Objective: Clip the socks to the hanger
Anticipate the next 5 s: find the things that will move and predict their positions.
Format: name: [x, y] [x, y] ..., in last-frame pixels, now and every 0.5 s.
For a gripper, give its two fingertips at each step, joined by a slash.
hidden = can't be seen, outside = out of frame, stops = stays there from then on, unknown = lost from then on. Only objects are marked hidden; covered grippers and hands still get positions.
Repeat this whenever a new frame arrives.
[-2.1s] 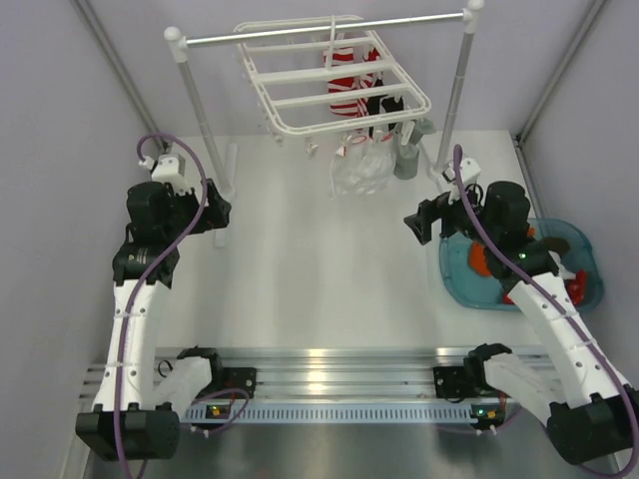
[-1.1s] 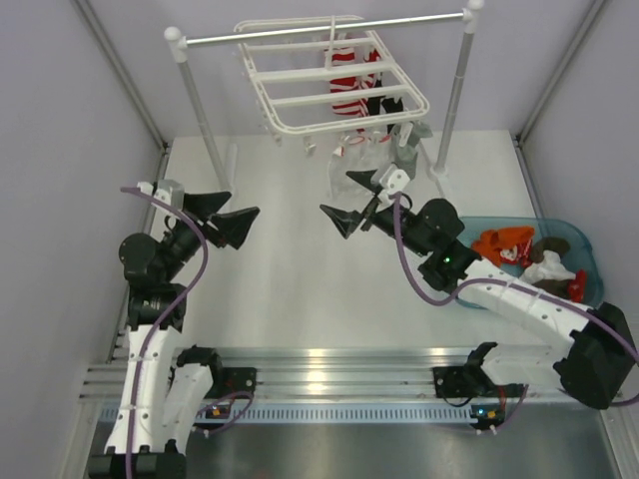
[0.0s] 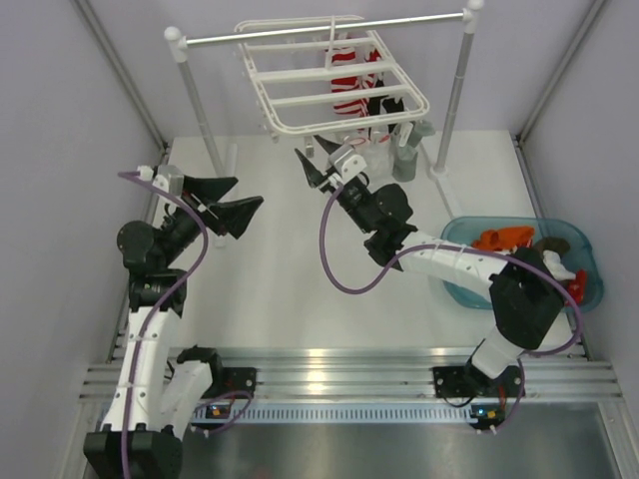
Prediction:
robot's left gripper: [236, 178]/[260, 195] [275, 164]/[295, 188] [285, 149]/[306, 171] [298, 125]/[321, 145] [294, 121]/[319, 138] [298, 124]/[323, 143] [305, 127]/[320, 138] [313, 132]/[314, 133] stops
robot's right gripper: [296, 148]/[312, 135] [298, 149]/[313, 137] [305, 144]/[309, 140] [304, 147]/[309, 143] [305, 150]/[309, 146] [307, 151]/[311, 146] [304, 152]/[308, 147] [305, 152]/[311, 145] [323, 185]/[346, 149] [453, 226]/[480, 202] [486, 268]/[506, 256]

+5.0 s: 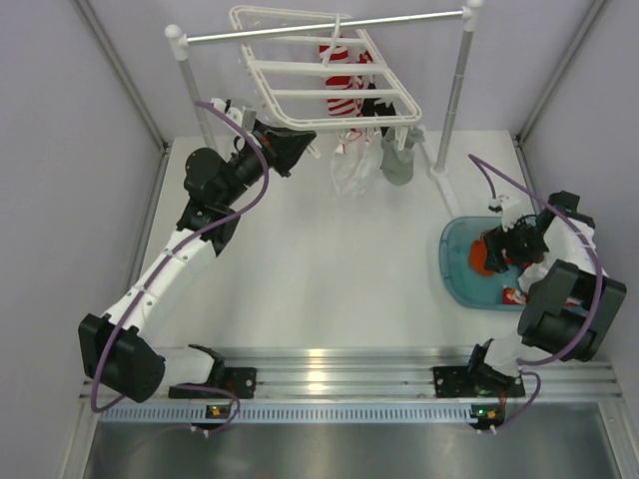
orange sock: [484, 253] [484, 253] [485, 251] [483, 261] [494, 277] [496, 280] [496, 281] [498, 271] [440, 246] [376, 220] [347, 197]
orange sock: [510, 238] [510, 238] [510, 238] hidden [502, 251] stops
robot's right gripper: [486, 268]/[506, 256] [494, 263]/[501, 260] [494, 249]/[494, 249] [491, 261]/[492, 261] [514, 276]/[515, 274] [506, 284]/[512, 262] [483, 291]/[484, 270] [481, 281]/[481, 280] [434, 223]/[434, 223] [349, 216]/[350, 215] [332, 187]/[332, 187]

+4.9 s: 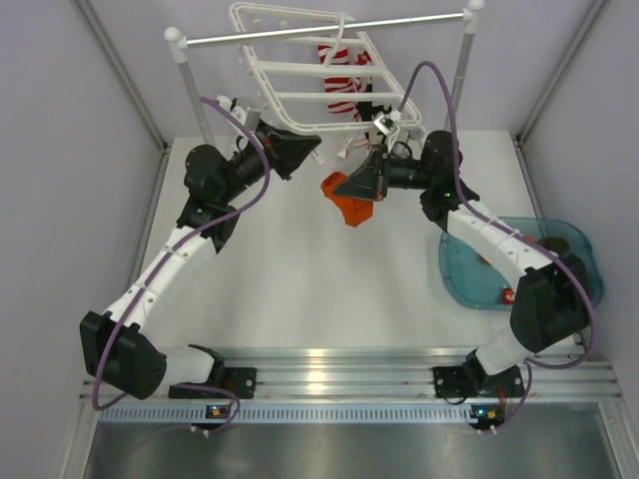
orange sock: [347, 199] [343, 185] [341, 182] [341, 181] [344, 180] [348, 180] [349, 179] [351, 177] [342, 175] [332, 173] [326, 173]
robot's left gripper: [318, 136]/[318, 137] [320, 138]/[321, 139] [321, 138]/[321, 139] [318, 137]/[324, 143] [304, 144]/[316, 156] [261, 140]/[278, 149] [273, 138]/[286, 143] [282, 132]/[289, 136] [288, 131]/[291, 133] stops
robot's right gripper: [333, 190]/[333, 190] [328, 176]/[328, 175] [327, 170]/[327, 170] [326, 171]/[326, 171] [330, 170]/[331, 169] [334, 171]/[334, 171] [335, 171]/[335, 171] [341, 167]/[341, 167] [344, 168]/[347, 162] [337, 164]/[341, 157] [310, 162]/[318, 154]

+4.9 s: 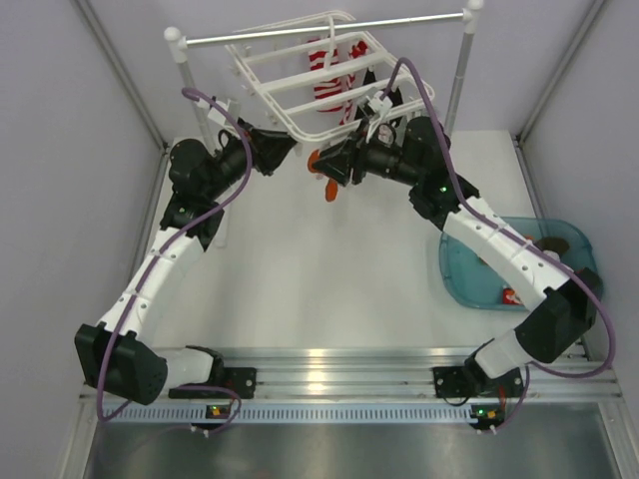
white clip hanger: [329, 77] [328, 78] [325, 78] [321, 77] [317, 78] [305, 81] stops
orange sock: [326, 173] [329, 177] [339, 177] [343, 169] [335, 161] [339, 174] [337, 170] [337, 176] [338, 176] [338, 175] hidden
robot's left gripper: [292, 134]/[295, 136] [295, 135]/[298, 137] [300, 141]/[303, 143] [299, 137]/[301, 140] [298, 136]/[301, 139] [300, 137]/[303, 140] [285, 137]/[299, 145] [283, 137]/[298, 145] [293, 140]/[306, 145] [296, 139]/[306, 142] [297, 137]/[306, 139]
robot's right gripper: [312, 164]/[319, 155] [309, 165]/[316, 156] [309, 173]/[312, 165] [301, 164]/[307, 154] [297, 158]/[302, 149] [298, 154]/[298, 153] [295, 155]/[297, 154] [294, 154]/[295, 152] [294, 155]/[296, 153] [295, 154]/[296, 153] [292, 165]/[304, 152]

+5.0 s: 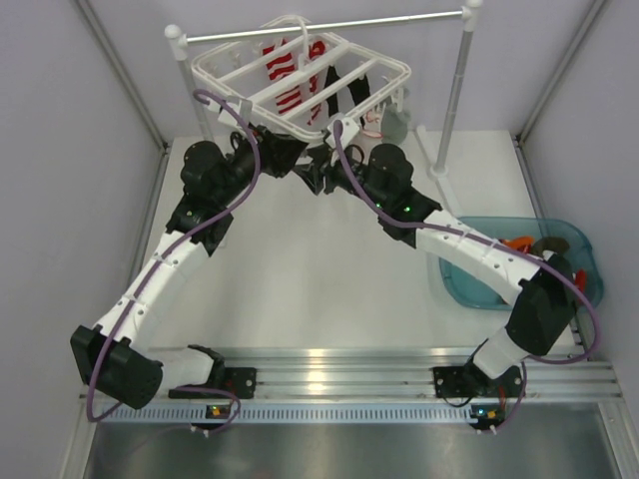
orange sock: [502, 251] [502, 251] [502, 251] [502, 251] [502, 251] [502, 252] [500, 252] [480, 260] [467, 262] [468, 257] [468, 255]
robot's right gripper: [292, 165]/[304, 151] [301, 176]/[319, 151] [380, 207]/[400, 182] [450, 223]/[473, 209] [505, 262]/[514, 232] [502, 270]/[505, 240] [498, 246]/[498, 246] [474, 256]/[474, 256] [470, 260]/[475, 242] [471, 266]/[479, 241] [463, 260]/[471, 238]

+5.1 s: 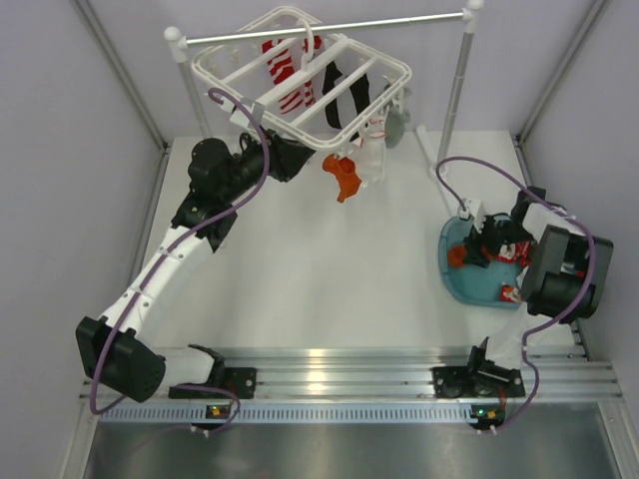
orange sock: [468, 255] [470, 254] [421, 220] [353, 208] [324, 195] [320, 186] [319, 185] [320, 186] [323, 184] [324, 182] [326, 179]
robot's right gripper: [462, 260]/[469, 240] [469, 251]/[469, 250] [427, 215]/[427, 215] [344, 210]/[344, 209] [324, 190]/[324, 189] [324, 182]/[324, 181] [324, 180]/[324, 179] [325, 180]/[325, 179] [326, 174]/[326, 173] stops

